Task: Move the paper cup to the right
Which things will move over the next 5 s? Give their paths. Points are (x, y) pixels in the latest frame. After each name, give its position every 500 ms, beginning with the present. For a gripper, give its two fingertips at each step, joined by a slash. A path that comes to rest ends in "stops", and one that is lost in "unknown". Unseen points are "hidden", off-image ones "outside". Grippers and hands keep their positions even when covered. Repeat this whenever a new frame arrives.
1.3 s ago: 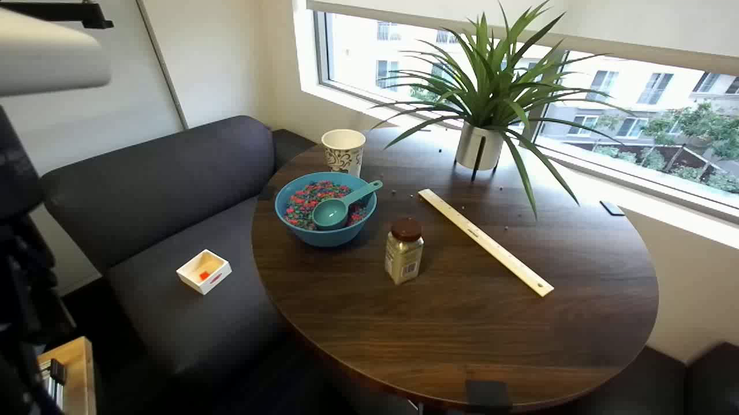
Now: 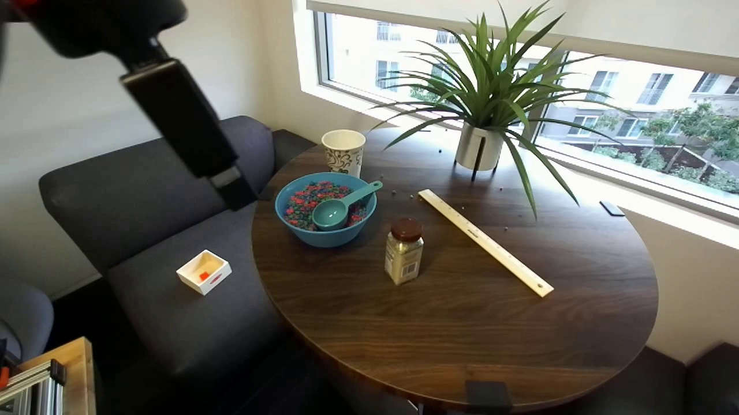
patterned paper cup: (344, 156) (344, 156) (344, 156) (344, 156) (344, 156) (343, 157) (336, 155) (338, 158) (376, 173) (413, 189) (441, 197)
gripper: (245, 208)/(220, 169) (344, 139)/(309, 110) (357, 131)/(323, 101) (375, 137)/(346, 106) (370, 140)/(346, 115) (356, 148)/(342, 133) (351, 161)/(344, 153) (343, 157)/(343, 156) (361, 70)/(360, 69) (399, 133)/(398, 131) (450, 215)/(449, 212)

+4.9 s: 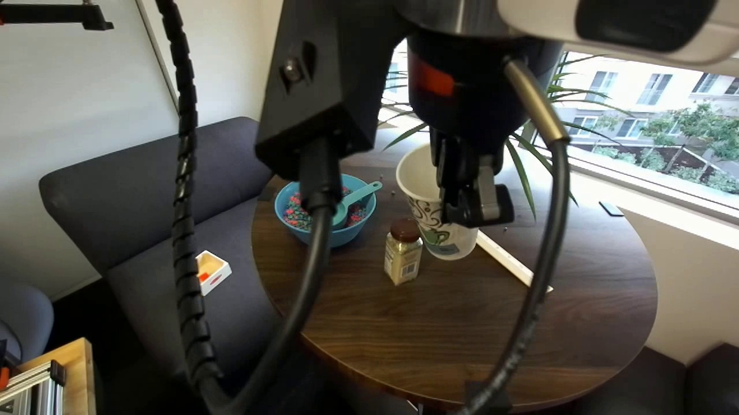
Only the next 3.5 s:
patterned paper cup: (441, 201) (453, 191) (471, 194) (468, 215) (475, 236) (486, 240) stops
gripper: (452, 220)/(451, 217) (461, 211)/(460, 208) (486, 205)/(485, 203) (474, 232)/(474, 230) (486, 249)/(485, 247) (493, 249)/(492, 247) (491, 252)/(491, 247) (495, 246)/(490, 212)

